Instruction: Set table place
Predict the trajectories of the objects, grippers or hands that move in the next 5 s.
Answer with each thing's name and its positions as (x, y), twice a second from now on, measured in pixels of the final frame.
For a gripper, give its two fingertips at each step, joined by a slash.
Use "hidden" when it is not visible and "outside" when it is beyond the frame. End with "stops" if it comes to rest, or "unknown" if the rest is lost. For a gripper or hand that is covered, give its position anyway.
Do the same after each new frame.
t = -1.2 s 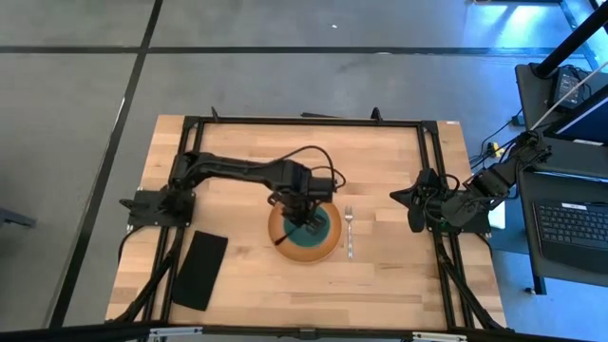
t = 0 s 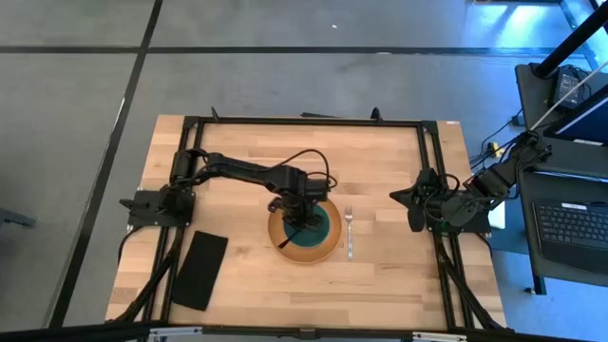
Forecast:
robot's left gripper: (300, 231)/(300, 231) (305, 223)/(308, 224) (315, 223)/(319, 224) (303, 200)/(305, 202) (255, 183)/(255, 184) (195, 150)/(195, 151) (211, 186)/(208, 190) (223, 200)/(220, 203) (224, 196)/(221, 199) (232, 203)/(230, 204) (235, 213)/(234, 213)
robot's right gripper: (390, 196)/(390, 196) (390, 196)/(390, 196) (391, 192)/(391, 191) (405, 201)/(405, 200) (411, 207)/(410, 206) (396, 211)/(395, 211) (398, 204)/(397, 204) (397, 205)/(396, 204) (394, 203)/(394, 202) (387, 207)/(387, 207) (382, 207)/(382, 207)

